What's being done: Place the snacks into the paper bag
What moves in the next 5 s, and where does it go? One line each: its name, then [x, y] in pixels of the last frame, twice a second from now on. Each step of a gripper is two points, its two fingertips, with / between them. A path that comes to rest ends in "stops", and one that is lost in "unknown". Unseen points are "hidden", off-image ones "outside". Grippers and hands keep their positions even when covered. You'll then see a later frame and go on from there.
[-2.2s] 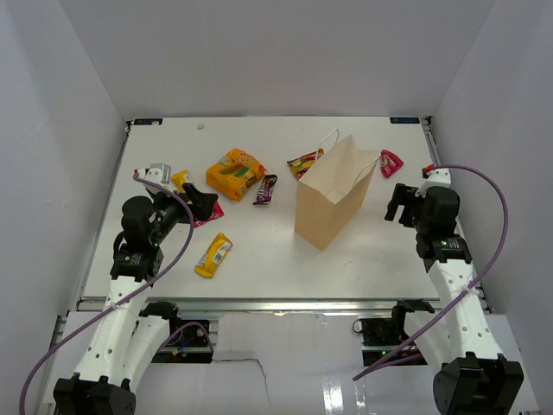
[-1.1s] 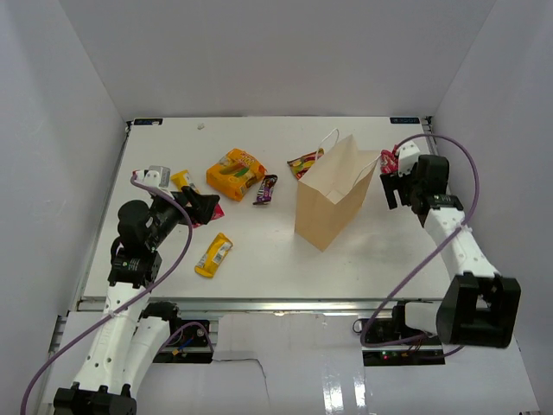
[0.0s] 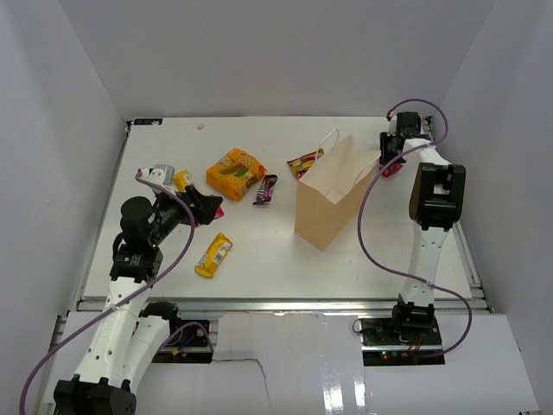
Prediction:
small red snack packet: [391, 165] [405, 159] [386, 141] [348, 148] hidden hidden hidden hidden hidden hidden hidden
colorful Fox's candy bag: [307, 165] [307, 165] [307, 165] [307, 165] [307, 165] [307, 165] [307, 165] [296, 159] [275, 150] [259, 170] [243, 214]
robot's left gripper: [197, 194]/[220, 197] [197, 194]/[221, 197] [197, 193]/[220, 197] [198, 193]/[221, 197] [218, 196]/[235, 201] [268, 163]/[288, 157] [286, 171]/[304, 162] [297, 168]/[303, 165] [282, 159]/[285, 158] [250, 120]/[252, 119] [249, 104]/[251, 105]
robot's right gripper: [382, 162]/[391, 161] [398, 156]/[403, 156] [386, 113]/[391, 110] [341, 138]/[345, 135] [336, 152]/[347, 144] [379, 155]/[409, 142] [388, 187]/[416, 179] [387, 189]/[414, 180] [387, 192]/[414, 182] stops

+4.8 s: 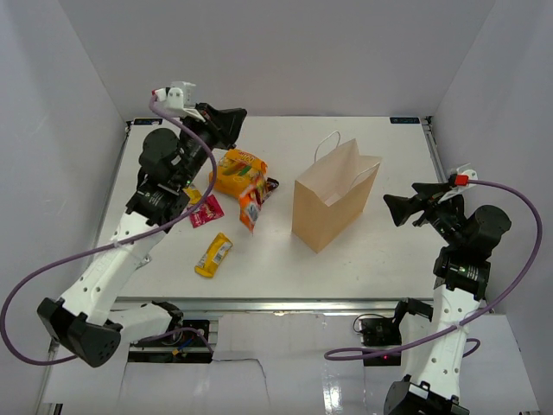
colorful Fox's candy bag: [252, 204] [231, 227] [231, 227] [234, 231] [232, 209] [287, 164] [337, 162] [340, 183] [338, 191] stops
yellow M&M's packet: [213, 255] [205, 263] stops
robot's left gripper: [243, 109]/[245, 109] [243, 140]/[259, 141] [208, 207]/[235, 206] [227, 223]/[236, 222] [231, 201]/[232, 201] [275, 149]/[276, 149] [333, 143]/[334, 144] [316, 136]/[339, 144] [220, 151]/[242, 146] [253, 157]/[274, 167] [244, 165]/[261, 174]

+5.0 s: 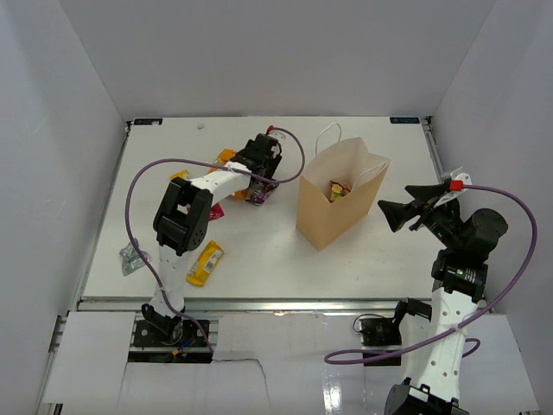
large orange snack bag: [237, 173] [235, 173] [227, 174] [233, 164] [251, 138] [319, 137] [342, 165] [345, 187] [344, 193] stops
robot's left gripper: [244, 165]/[261, 174] [235, 165]/[253, 175] [234, 163]/[237, 164] [224, 161]/[227, 161] [245, 129]/[248, 129] [321, 120]/[323, 122] [342, 147]/[347, 150] [341, 118]/[358, 128] [201, 183]/[229, 199] [194, 212]/[223, 223] [175, 215]/[206, 223]
robot's right gripper: [380, 199]/[405, 186] [380, 199]/[405, 186] [380, 200]/[405, 186] [379, 201]/[404, 187] [379, 200]/[405, 186] [379, 200]/[405, 186] [379, 200]/[405, 186] [373, 209]/[397, 190] [368, 233]/[386, 192] [360, 180]/[373, 140] [229, 198]/[237, 167]

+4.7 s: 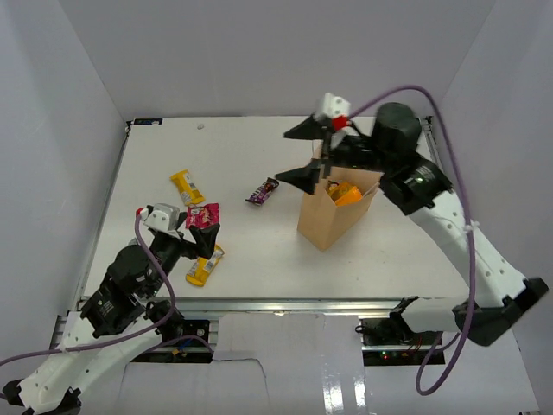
dark purple candy packet: [263, 191] hidden hidden hidden hidden [269, 166] [337, 158] [333, 184] stops
yellow M&M's packet: [205, 263] [205, 263] [205, 263] [205, 263] [205, 263] [205, 263] [205, 263] [205, 263] [205, 261] [227, 235] [281, 185]
robot's left gripper: [188, 212]/[218, 222] [173, 215]/[203, 222] [181, 215]/[211, 224] [182, 215]/[212, 225] [185, 216]/[214, 226] [188, 216]/[217, 227] [209, 220]/[238, 228] [203, 244]/[232, 243] [196, 255]/[217, 255] [215, 252]/[220, 252] [283, 173]/[285, 174]
robot's right gripper: [276, 173]/[285, 134] [256, 221]/[256, 194] [269, 214]/[261, 190] [264, 202]/[258, 188] [248, 204]/[247, 201] [259, 152]/[259, 148] [327, 166]/[331, 157] [336, 175]/[350, 149] [341, 183]/[356, 156] [344, 194]/[359, 165] [349, 194]/[367, 164]

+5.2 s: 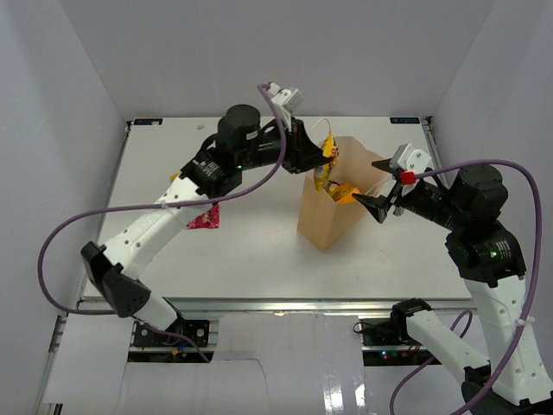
yellow M&M's packet: [325, 162] [333, 177] [338, 185] [338, 185] [338, 185] [338, 185] [338, 185] [338, 185] [337, 185] [337, 184] hidden
yellow M&M's packet: [187, 188] [187, 188] [187, 188] [187, 188] [187, 188] [187, 188] [196, 177] [275, 142] [331, 155] [347, 186] [347, 186]
robot's left gripper: [326, 155]/[328, 156] [334, 153]/[349, 159] [209, 160]/[232, 158] [179, 189]/[199, 178] [181, 196]/[200, 187] [185, 197]/[197, 193] [200, 185]/[205, 183] [279, 141]/[284, 144] [343, 158]/[351, 163] [305, 147]/[330, 163] [191, 192]/[225, 195]
robot's right gripper: [352, 193]/[371, 163] [353, 196]/[372, 166] [342, 209]/[355, 180] [341, 213]/[354, 183] [340, 216]/[353, 187] [340, 218]/[352, 188] [342, 220]/[355, 190] [346, 218]/[362, 189] [349, 219]/[366, 190] [335, 223]/[343, 193] [257, 228]/[258, 201]

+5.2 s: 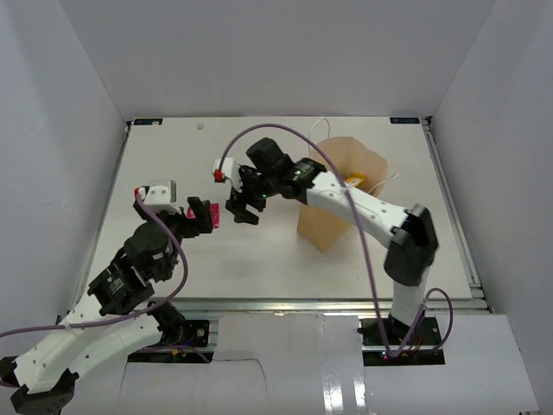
small red snack packet: [202, 216] [202, 216] [202, 216] [214, 221] [220, 198] [309, 148] [336, 177] stops
silver foil snack packet: hidden hidden hidden hidden hidden [134, 257] [134, 257] hidden [132, 256] [134, 256] [146, 242]
robot's left gripper: [174, 200]/[208, 200] [162, 205]/[196, 202] [169, 204]/[203, 203] [171, 204]/[204, 204] [166, 205]/[199, 204] [183, 205]/[215, 206] [195, 217]/[225, 213] [156, 229]/[176, 207] [119, 258]/[128, 233] [125, 262]/[136, 241] [141, 243]/[144, 238]
robot's right gripper: [235, 221]/[239, 196] [197, 227]/[209, 205] [192, 223]/[209, 205] [208, 217]/[211, 214] [224, 208]/[224, 203] [312, 150]/[316, 145] [331, 168]/[351, 150] [340, 183]/[363, 156] [345, 198]/[365, 173] [348, 196]/[370, 172] [350, 196]/[371, 172]

